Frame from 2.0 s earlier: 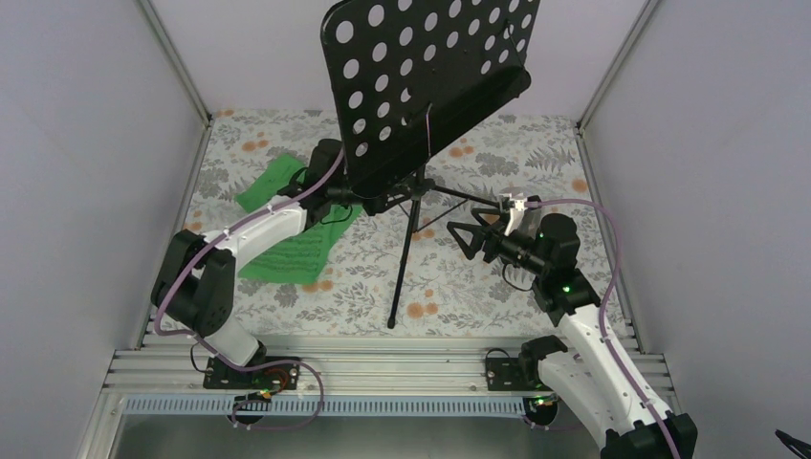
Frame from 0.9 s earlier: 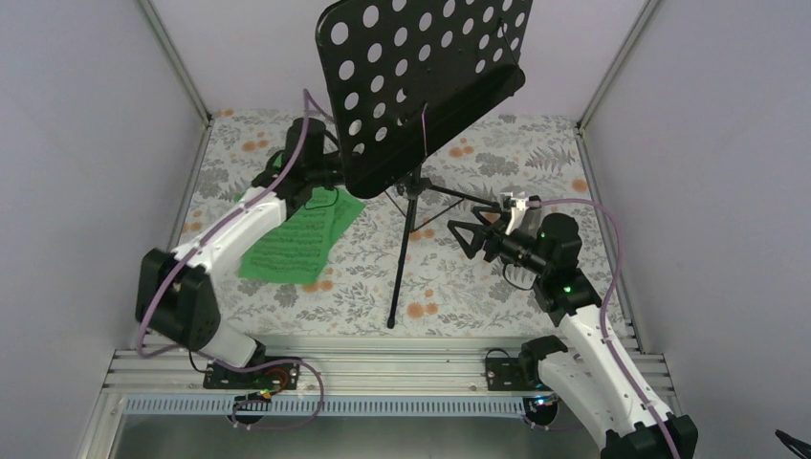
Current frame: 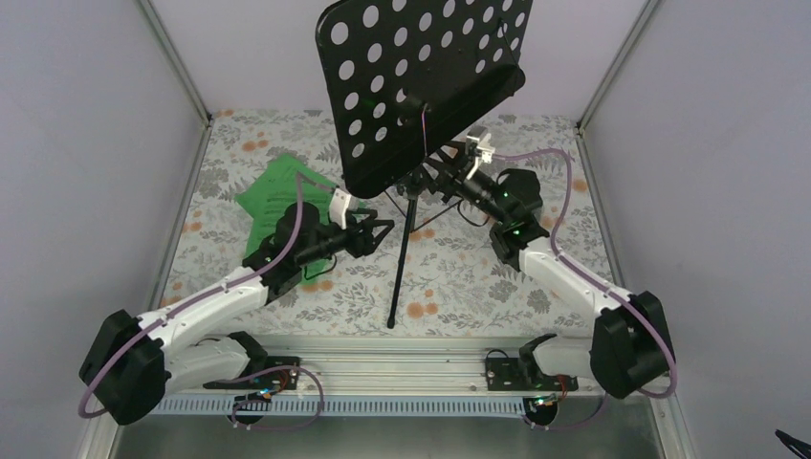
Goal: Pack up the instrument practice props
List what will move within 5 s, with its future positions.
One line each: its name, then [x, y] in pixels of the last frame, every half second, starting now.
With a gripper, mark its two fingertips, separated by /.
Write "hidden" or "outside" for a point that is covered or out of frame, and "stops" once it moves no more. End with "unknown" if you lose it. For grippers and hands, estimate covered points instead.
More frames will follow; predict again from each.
black perforated music stand: [419, 124] [419, 124] [422, 122] [425, 119] [421, 113] [411, 117] [408, 120] [410, 118] [418, 114] [434, 110] [450, 107]
robot's left gripper: [377, 213]/[393, 223] [390, 232]/[406, 240] [411, 230]/[413, 231] [409, 222]/[411, 224] [410, 208]/[413, 211] [402, 196]/[416, 208] [380, 185]/[410, 211] [398, 169]/[429, 194] [412, 174]/[431, 190] [416, 170]/[444, 193] [428, 171]/[451, 191]
robot's right gripper: [415, 154]/[429, 139] [411, 137]/[419, 130] [411, 136]/[415, 131] [410, 139]/[415, 135] [404, 149]/[408, 145] [403, 156]/[408, 152] [402, 158]/[407, 154] [403, 158]/[408, 154] [408, 156]/[413, 152] [418, 153]/[424, 150] [431, 149]/[438, 147]

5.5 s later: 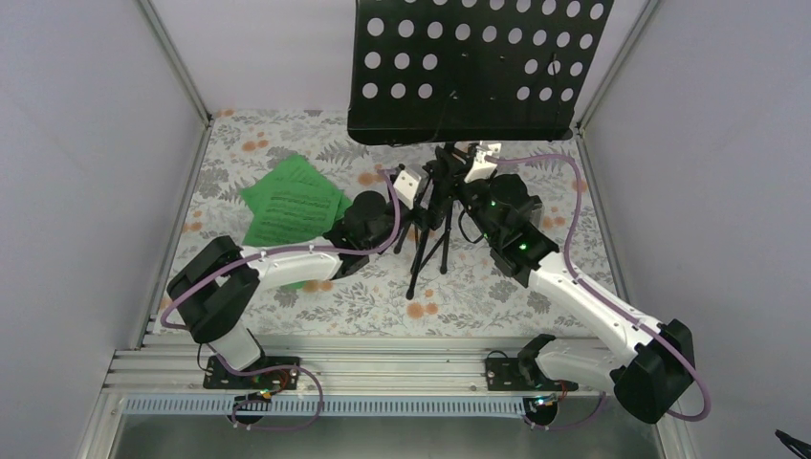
black perforated music stand: [466, 104] [481, 100] [484, 100] [491, 100] [492, 99] [480, 102] [441, 123] [415, 147] [409, 171] [413, 192] [413, 192]
robot's left gripper: [429, 171]/[457, 193] [432, 173]/[466, 197] [423, 194]/[458, 213] [433, 191]/[469, 210] [442, 189]/[471, 205] [435, 197]/[454, 208] [417, 231]/[431, 240] [406, 257]/[419, 262] [404, 265]/[418, 270] [412, 267]/[425, 273] [386, 249]/[418, 263]
robot's right gripper: [437, 148]/[443, 147] [447, 145]/[454, 145] [449, 145]/[456, 145] [456, 143]/[463, 143] [460, 142]/[467, 142] [452, 144]/[459, 145] [428, 157]/[434, 158] [408, 184]/[414, 184] [403, 195]/[409, 195] [401, 185]/[402, 185] [386, 183]/[415, 182]

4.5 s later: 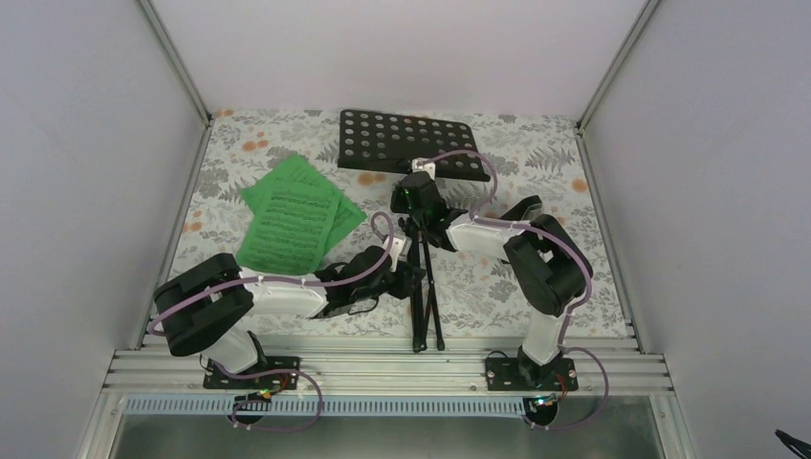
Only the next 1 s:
robot's left gripper: [412, 267]/[426, 273] [384, 246]/[417, 260] [300, 172]/[337, 174]
robot's right gripper: [401, 185]/[402, 185] [385, 182]/[416, 181] [483, 138]/[521, 141]

